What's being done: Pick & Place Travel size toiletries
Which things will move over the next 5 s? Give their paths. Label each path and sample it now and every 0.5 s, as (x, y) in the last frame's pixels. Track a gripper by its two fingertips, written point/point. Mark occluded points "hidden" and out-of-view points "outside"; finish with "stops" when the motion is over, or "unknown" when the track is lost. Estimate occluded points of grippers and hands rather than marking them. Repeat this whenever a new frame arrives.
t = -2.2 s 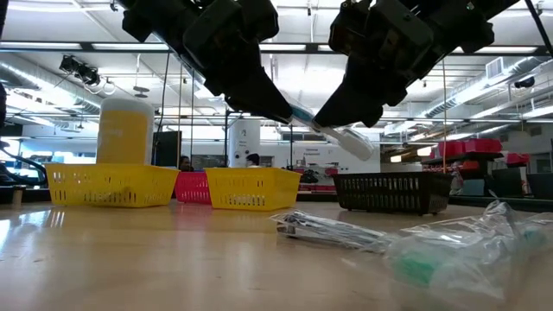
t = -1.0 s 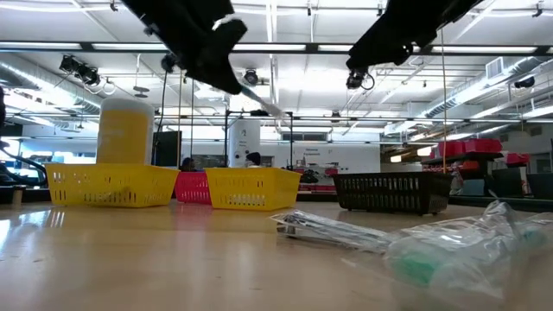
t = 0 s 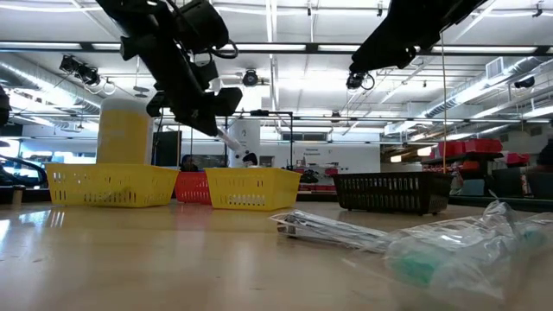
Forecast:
wrapped blue and white toothbrush: (225, 136) (221, 158) (205, 165) (200, 168) hidden hidden hidden hidden hidden hidden hidden
robot's left gripper: (213, 134)/(216, 134) (214, 156)/(216, 156) (210, 162)/(219, 164) (209, 167)/(219, 169) (208, 172)/(214, 173) (211, 169)/(211, 169) (211, 171)/(212, 171) (196, 177)/(205, 180) (204, 168)/(213, 171) (221, 118)/(229, 116) (229, 78)/(235, 74)
robot's right gripper: (354, 60)/(351, 69) (354, 65)/(351, 73) (354, 67)/(352, 75) (354, 67)/(352, 75) (354, 67)/(352, 75) (354, 67)/(352, 75) (355, 67)/(352, 75) (355, 67)/(352, 75) (355, 67)/(352, 75) (372, 71)/(367, 84) (423, 108)/(401, 120)

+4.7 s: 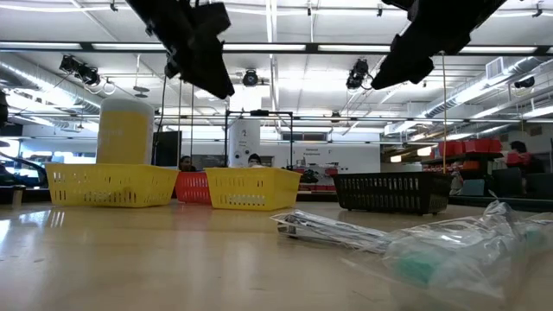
slim black and white plastic packet: (332, 231) (332, 231) (332, 231) (332, 231) (331, 231) (330, 229) (311, 178) (279, 127) (272, 157) hidden hidden
robot's left gripper: (225, 98)/(233, 95) (228, 73)/(232, 67) (236, 86)/(240, 81) (239, 86)/(242, 78) (238, 83)/(241, 74) (240, 77)/(244, 65) (236, 70)/(238, 57) stops
robot's right gripper: (382, 70)/(373, 85) (435, 136)/(410, 144) (398, 124)/(378, 136) (316, 149)/(314, 161) (312, 184)/(313, 191) (322, 243)/(326, 235) (310, 198)/(312, 196) (263, 125)/(266, 125) (258, 170)/(261, 170) (256, 175)/(264, 174) (250, 132)/(255, 135)

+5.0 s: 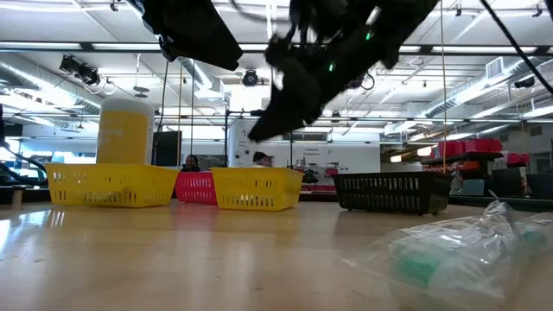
robot's left gripper: (237, 67)/(241, 56) (238, 66)/(242, 57) (238, 66)/(242, 57) (238, 66)/(243, 57) (243, 66)/(248, 61) (266, 63)/(275, 59) (269, 71)/(279, 68) stops
robot's right gripper: (250, 139)/(255, 141) (320, 112)/(309, 116) (447, 152)/(425, 154) outside outside outside outside outside outside outside outside

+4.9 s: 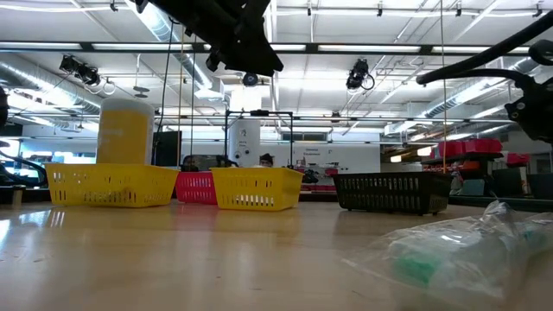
small white and red box: hidden (543, 194) (437, 124) (331, 54) (302, 26) (292, 9) (288, 8) (284, 2) (277, 11) (251, 35) (176, 100)
robot's left gripper: (273, 74)/(282, 68) (275, 73)/(283, 68) (285, 66)/(291, 56) (281, 50)/(284, 34) (278, 44)/(281, 26) (276, 44)/(281, 28) (282, 31)/(287, 15) (291, 10)/outside (292, 4)/(293, 3) (263, 62)/(263, 61) (176, 127)/(176, 128)
robot's right gripper: outside outside (378, 118)/(385, 122) (308, 59)/(312, 64) outside outside outside outside outside (299, 56)/(304, 66) (333, 89)/(339, 98)

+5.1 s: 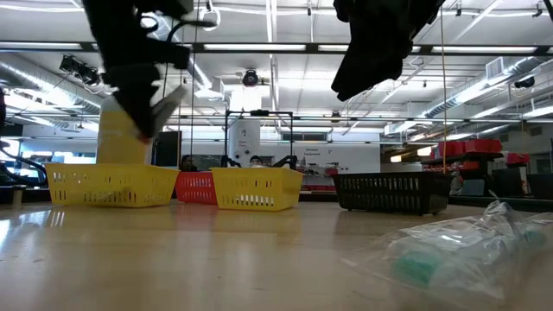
small white and red box: (161, 113) (111, 147) hidden hidden hidden hidden hidden hidden hidden hidden hidden
wrapped green and white toothbrush: (467, 256) (467, 256) (467, 256) (467, 256) (467, 256) (467, 256) (461, 257) (432, 257) (378, 215) (320, 120) (310, 122)
robot's left gripper: (152, 135)/(153, 136) (102, 159)/(101, 160) (89, 169)/(86, 173) (102, 160)/(99, 166) (161, 106)/(160, 106) (195, 74)/(193, 68) (195, 75)/(193, 69) (194, 76)/(192, 69) (194, 75)/(192, 69) (196, 74)/(193, 68) (198, 72)/(196, 66)
robot's right gripper: (334, 89)/(339, 98) (345, 83)/(346, 95) (393, 113)/(382, 125) (430, 131)/(404, 145) (480, 160)/(442, 170) (514, 182)/(462, 190) (551, 209)/(487, 210) (544, 263)/(480, 253) (495, 247)/(479, 245) (374, 136)/(370, 137) (336, 115)/(334, 115)

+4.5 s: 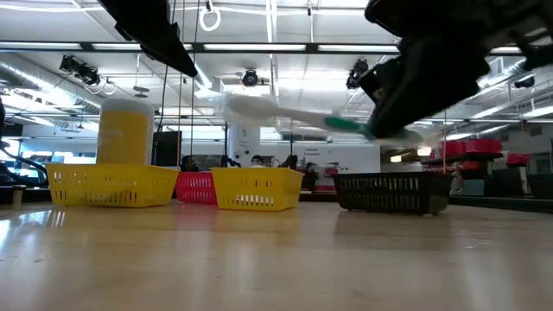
wrapped green and white toothbrush: (320, 120) (310, 122) (301, 124) (291, 125) (282, 117) (274, 112) (268, 110) (262, 107) (241, 125) (219, 143) (218, 149)
robot's left gripper: (196, 74)/(193, 68) (198, 72)/(196, 66) (250, 31)/(252, 18) (287, 106)/(291, 100) (286, 128)/(290, 123) (289, 124)/(289, 123) (286, 128)/(287, 127) (274, 118)/(276, 117) (244, 127)/(247, 127) (226, 148)/(229, 148) (228, 152)/(231, 152)
robot's right gripper: (374, 136)/(370, 137) (336, 115)/(334, 115) (323, 126)/(322, 125) (322, 126)/(321, 125) (311, 117)/(310, 117) (308, 117)/(307, 116) (311, 119)/(309, 118) (346, 94)/(344, 95) (351, 91)/(350, 94) (350, 89)/(349, 93) (346, 86)/(345, 90)

